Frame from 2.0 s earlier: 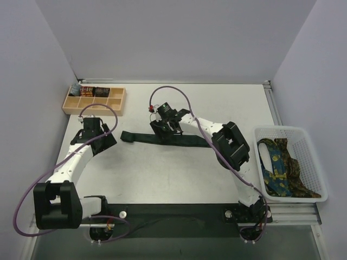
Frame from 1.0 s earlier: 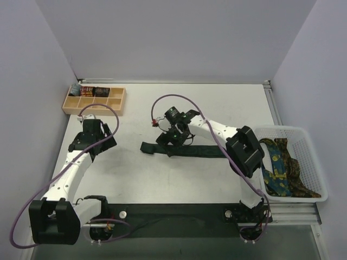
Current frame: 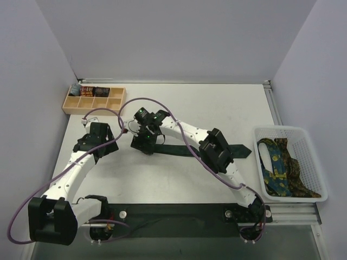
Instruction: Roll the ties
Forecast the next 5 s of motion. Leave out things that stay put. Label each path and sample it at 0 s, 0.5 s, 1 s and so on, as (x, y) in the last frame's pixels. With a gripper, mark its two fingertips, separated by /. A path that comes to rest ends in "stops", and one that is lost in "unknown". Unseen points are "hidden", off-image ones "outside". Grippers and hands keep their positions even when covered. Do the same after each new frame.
robot's left gripper: (93, 155)/(112, 148) (94, 155)/(112, 148) (94, 155)/(112, 148) (97, 155)/(115, 149) (115, 149)/(132, 143) (133, 148)/(147, 142) (138, 149)/(150, 145) (140, 148)/(151, 145) (139, 148)/(150, 145) stops
robot's right gripper: (145, 153)/(148, 140) (146, 157)/(149, 145) (147, 152)/(148, 148) (146, 156)/(148, 146) (161, 142)/(167, 133) (192, 149)/(198, 148) (194, 147)/(197, 147) (167, 140)/(169, 141) (156, 148)/(156, 148) (153, 147)/(154, 147) (153, 149)/(154, 149)

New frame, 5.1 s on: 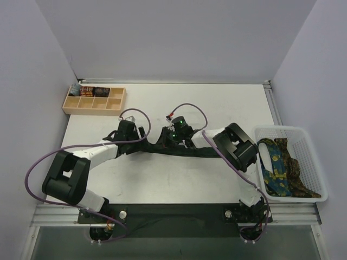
dark green tie: (197, 151) (197, 151) (197, 151) (196, 151) (193, 150) (190, 149) (185, 149) (182, 149) (184, 152) (187, 155) (189, 155)
robot's left gripper: (137, 150)/(150, 146) (139, 147)/(150, 142) (141, 147)/(149, 143) (143, 148)/(150, 145) (143, 149)/(146, 147) (130, 152)/(134, 151) (128, 152)/(131, 150) (127, 146)/(130, 143) (127, 143)/(131, 141) (130, 142)/(134, 142) (131, 143)/(134, 144)
robot's right gripper: (153, 149)/(154, 149) (153, 149)/(154, 149) (154, 149)/(154, 149) (154, 149)/(154, 149) (154, 148)/(155, 148) (173, 146)/(174, 146) (176, 146)/(177, 146) (176, 146)/(177, 146) (176, 147)/(177, 147) (176, 148)/(178, 148) (192, 154)/(195, 155)

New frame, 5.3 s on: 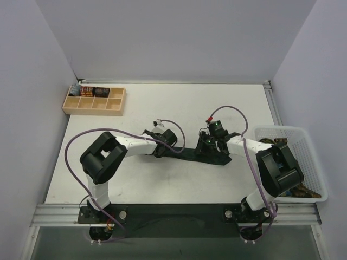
robot's left gripper: (133, 144)/(137, 146) (138, 146)/(141, 149) (139, 145)/(146, 150) (142, 141)/(153, 148) (138, 135)/(139, 135) (144, 148)/(145, 148) (141, 143)/(150, 143) (112, 146)/(128, 139) (106, 159)/(122, 151) stops
robot's right gripper: (195, 153)/(198, 154) (196, 152)/(198, 152) (196, 151)/(199, 152) (197, 151)/(199, 152) (197, 151)/(200, 152) (197, 150)/(200, 151) (194, 144)/(199, 144) (157, 141)/(166, 130) (140, 151)/(144, 138) (141, 155)/(144, 143) (141, 152)/(142, 147)

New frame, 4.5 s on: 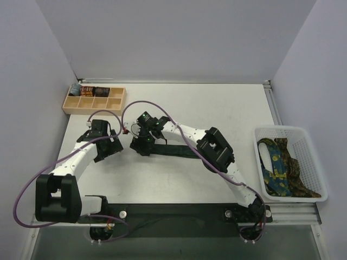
dark green tie: (185, 152) (185, 152) (181, 156) (182, 156) (182, 156) (182, 156) (182, 156) (182, 156) (182, 156) (179, 156) (175, 155)
robot's left gripper: (103, 159)/(120, 151) (104, 159)/(120, 151) (110, 165)/(126, 156) (121, 164)/(135, 155) (127, 164)/(142, 157) (129, 164)/(144, 157) (133, 162)/(147, 156) (140, 160)/(149, 155) (141, 161)/(147, 157) (141, 158)/(144, 157) (131, 156)/(134, 156)
robot's right gripper: (141, 155)/(144, 143) (141, 152)/(142, 147) (143, 166)/(144, 156) (148, 155)/(153, 148) (148, 152)/(153, 151) (149, 158)/(152, 157) (151, 158)/(153, 158) (151, 158)/(153, 158) (151, 158)/(152, 158) (154, 156)/(157, 157) (176, 153)/(181, 153)

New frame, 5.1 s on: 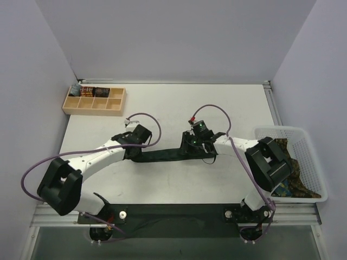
dark green tie: (175, 155) (178, 154) (188, 155) (189, 155) (188, 154) (188, 154) (188, 154) (187, 154) (187, 155) (185, 156) (184, 156)
robot's left gripper: (131, 155)/(135, 154) (137, 152)/(140, 153) (148, 154)/(151, 157) (151, 153)/(160, 159) (157, 152)/(168, 157) (135, 145)/(151, 144) (122, 159)/(137, 154) (122, 161)/(136, 156) (122, 162)/(137, 156) (127, 164)/(140, 157) (139, 160)/(151, 153)
robot's right gripper: (179, 154)/(184, 154) (192, 153)/(197, 154) (210, 159)/(215, 160) (213, 160)/(218, 161) (213, 152)/(219, 152) (190, 154)/(201, 148) (158, 158)/(164, 144) (153, 162)/(156, 149) (154, 159)/(155, 154) (151, 166)/(153, 154) (168, 152)/(174, 147)

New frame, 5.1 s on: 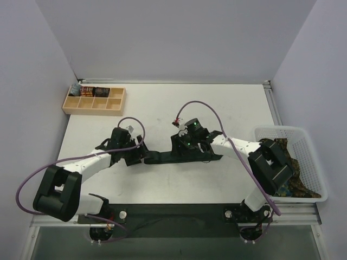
dark green tie: (184, 156) (184, 156) (183, 155) (179, 156) (165, 158) (165, 159) (172, 159) (176, 160) (173, 159) stops
robot's left gripper: (141, 161)/(153, 156) (143, 160)/(156, 156) (151, 158)/(161, 155) (147, 157)/(152, 156) (127, 154)/(133, 155) (137, 156)/(141, 158) (147, 155)/(154, 161) (152, 154)/(163, 162) (134, 146)/(153, 146) (128, 159)/(144, 155) (130, 159)/(146, 154)
robot's right gripper: (171, 156)/(176, 153) (170, 153)/(173, 153) (171, 154)/(174, 154) (177, 153)/(181, 152) (188, 157)/(192, 156) (197, 156)/(200, 156) (203, 156)/(206, 156) (206, 154)/(211, 154) (188, 149)/(200, 142) (155, 153)/(163, 143) (151, 157)/(158, 146)

